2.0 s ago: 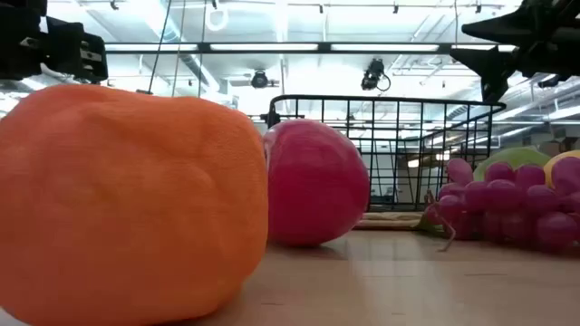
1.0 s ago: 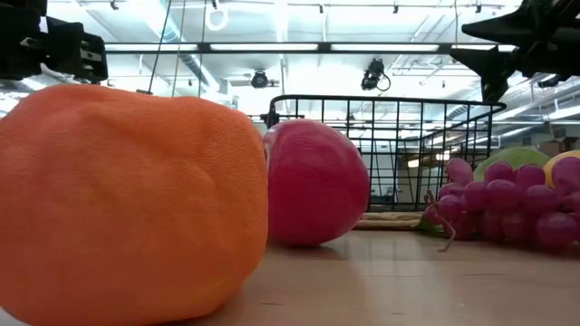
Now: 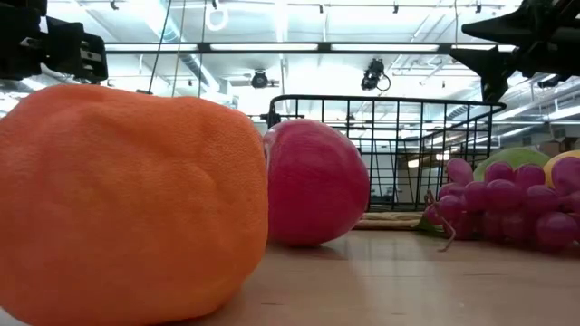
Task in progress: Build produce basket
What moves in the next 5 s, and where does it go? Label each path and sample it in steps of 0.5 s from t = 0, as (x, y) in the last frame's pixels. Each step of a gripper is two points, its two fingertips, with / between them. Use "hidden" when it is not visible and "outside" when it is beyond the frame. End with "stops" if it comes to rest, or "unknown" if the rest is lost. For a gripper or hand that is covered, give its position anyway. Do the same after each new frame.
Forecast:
robot's right gripper: (459, 33)/(448, 55) (459, 33)/(448, 55) outside outside outside outside outside/(483, 4) outside outside outside outside/(545, 101)

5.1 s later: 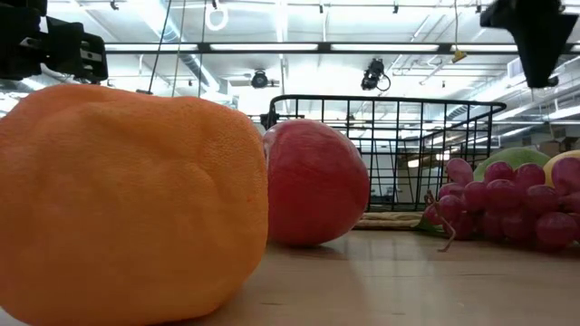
yellow bell pepper: (575, 185) (575, 185) (575, 185) (575, 185) (577, 180) (578, 168) (578, 161) hidden hidden hidden hidden
robot's right gripper: outside/(534, 86) outside/(535, 90) outside/(569, 101) outside/(577, 135) outside outside outside/(574, 113) outside outside outside outside

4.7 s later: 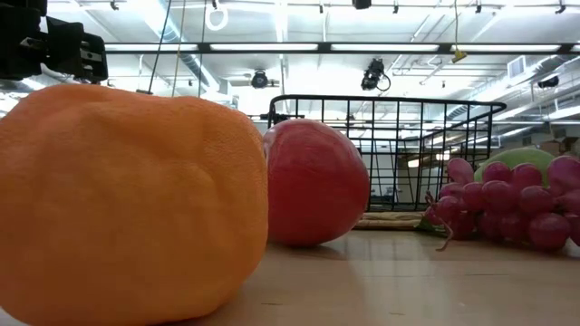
yellow bell pepper: hidden hidden hidden hidden (368, 15) (360, 35) (361, 66) (369, 68) (361, 25) (356, 34) (369, 93)
robot's right gripper: outside outside outside outside outside/(361, 6) (363, 2)/(354, 58) (357, 73)/(359, 106) (369, 90)/(369, 82) (360, 42)/(362, 19) (347, 45)/(348, 14) (342, 98)/(349, 95)

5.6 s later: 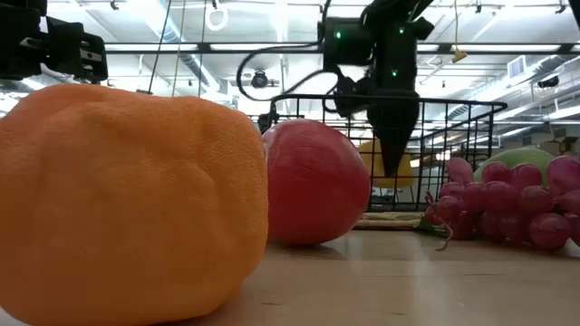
yellow bell pepper: (385, 164) (391, 168) (389, 169) (379, 169) (373, 168) (378, 177) (382, 184) stops
robot's right gripper: (389, 173)/(389, 175) (395, 177)/(394, 177) (392, 178)/(393, 177) (376, 177)/(380, 177) (374, 177)/(380, 177) (373, 176)/(380, 178) (371, 161)/(378, 166) (333, 92)/(341, 105) (335, 31)/(327, 65) (395, 9)/(374, 60) (533, 26)/(483, 87)

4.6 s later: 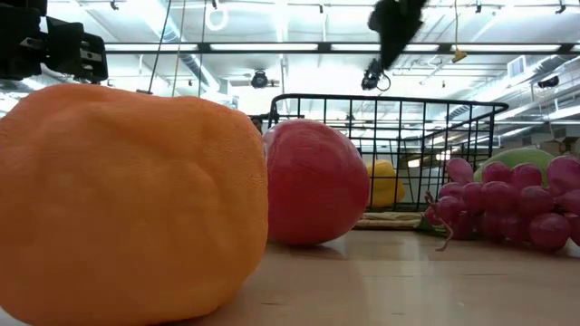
green pear: (518, 188) (518, 188) (518, 188) (518, 188) (518, 188) (520, 188) (527, 186) (528, 172) (504, 117) (450, 72) (406, 34)
robot's right gripper: (413, 20)/(390, 69) (552, 52)/(498, 102) outside outside/(541, 119) outside/(524, 147) outside/(513, 182) outside/(501, 187) outside/(499, 205) (548, 129)/(478, 128) (425, 14)/(418, 68) (400, 16)/(422, 75)

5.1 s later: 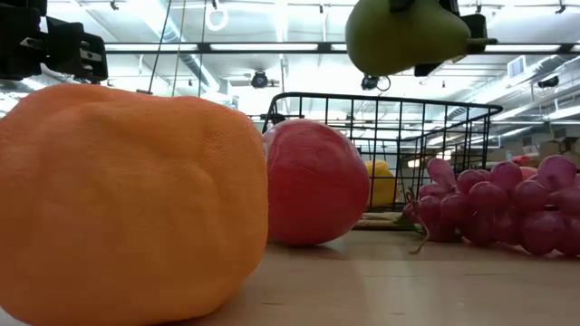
green pear: (404, 33) (401, 30) (387, 39) (371, 21) (368, 20) (345, 13) (330, 11) (327, 17) (324, 24) (317, 56) (314, 91)
robot's right gripper: (395, 11)/(418, 72) outside/(418, 62) (351, 17)/(426, 43) (318, 10)/outside (317, 9)/outside outside/(367, 25) outside/(330, 43) (334, 24)/(303, 41) (337, 23)/(316, 53) (318, 59)/(314, 76) (315, 129)/(317, 130)

